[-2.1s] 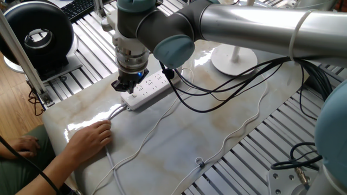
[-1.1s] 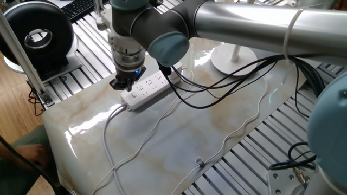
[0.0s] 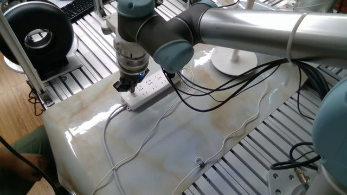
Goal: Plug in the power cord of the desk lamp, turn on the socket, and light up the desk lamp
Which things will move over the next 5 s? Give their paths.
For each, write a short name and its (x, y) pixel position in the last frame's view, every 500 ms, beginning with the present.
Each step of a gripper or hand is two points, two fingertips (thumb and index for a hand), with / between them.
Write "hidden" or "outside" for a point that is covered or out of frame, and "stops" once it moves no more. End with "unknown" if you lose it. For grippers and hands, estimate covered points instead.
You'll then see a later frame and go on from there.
human hand on the right: outside outside (48, 173)/(64, 162) (79, 144)/(99, 132) stops
human hand on the left: (37, 174)/(44, 173) (30, 180)/(38, 176) (15, 182)/(24, 177) (10, 181)/(17, 177) (15, 176)/(23, 169) (23, 164)/(31, 155) (32, 153)/(38, 145) (44, 139)/(46, 132) stops
gripper: (131, 90)/(131, 90) (132, 92)/(132, 92) (132, 93)/(132, 93) (133, 93)/(133, 93) (129, 92)/(134, 89) (119, 100)/(136, 90) (117, 103)/(135, 92) (115, 102)/(135, 91) stops

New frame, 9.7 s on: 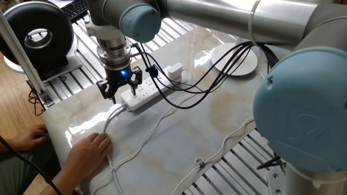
gripper: (115, 102)/(133, 94) (115, 101)/(133, 93) (116, 101)/(133, 93) (117, 102)/(133, 95) (117, 104)/(133, 97) (117, 104)/(134, 97) (117, 103)/(133, 96) (118, 101)/(133, 94) (124, 97)/(138, 88) (130, 94)/(144, 84) (134, 93)/(146, 83)

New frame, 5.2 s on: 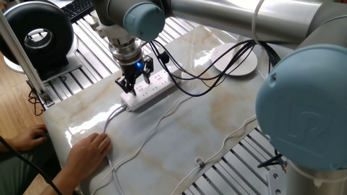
human hand on the left: (45, 139)/(46, 132) (45, 139)/(46, 132) (45, 139)/(46, 132) (45, 139)/(46, 132) (45, 139)/(46, 132) (45, 139)/(46, 132) (38, 150)/(43, 143) (38, 151)/(43, 145) (38, 152)/(43, 146) (36, 154)/(41, 149) (35, 155)/(41, 150)
gripper: (134, 93)/(147, 83) (135, 94)/(148, 83) (136, 95)/(148, 84) (136, 94)/(148, 84) (135, 92)/(142, 87) (138, 91)/(138, 91) (136, 94)/(136, 94) (138, 97)/(138, 97) stops

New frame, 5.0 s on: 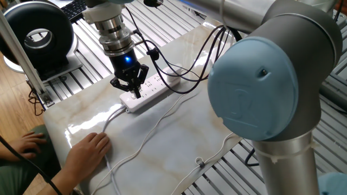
human hand on the right: (78, 144)/(96, 133) (78, 144)/(95, 133) (53, 160)/(69, 152) outside outside outside outside outside outside outside outside
human hand on the left: (35, 155)/(41, 150) (35, 155)/(41, 150) (37, 161)/(46, 154) (31, 181)/(38, 178) (28, 192)/(37, 189) outside outside outside outside outside outside
gripper: (138, 97)/(138, 96) (136, 97)/(137, 97) (136, 97)/(137, 97) (134, 97)/(135, 97) (133, 94)/(133, 93) (132, 94)/(132, 94) (132, 94)/(132, 94) (133, 95)/(133, 95) (133, 96)/(134, 96) (133, 97)/(133, 97) (130, 95)/(131, 95)

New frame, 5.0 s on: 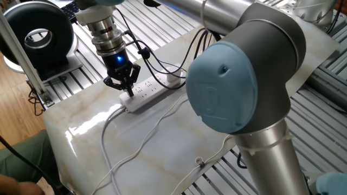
human hand on the right: outside outside (20, 187)/(26, 181) (23, 181)/(32, 175) (6, 175)/(13, 171) outside outside outside outside (69, 167)/(89, 155) (92, 151)/(111, 144)
human hand on the left: outside outside (15, 179)/(24, 174) (8, 176)/(16, 171) outside outside (13, 185)/(23, 181) outside outside outside outside
gripper: (131, 95)/(131, 95) (131, 94)/(131, 94) (133, 95)/(133, 94) (134, 97)/(134, 96) (130, 97)/(131, 97) (130, 94)/(130, 94) (132, 92)/(132, 92) (133, 91)/(134, 91) (137, 89)/(137, 89) (147, 83)/(147, 83) (161, 72)/(161, 72)

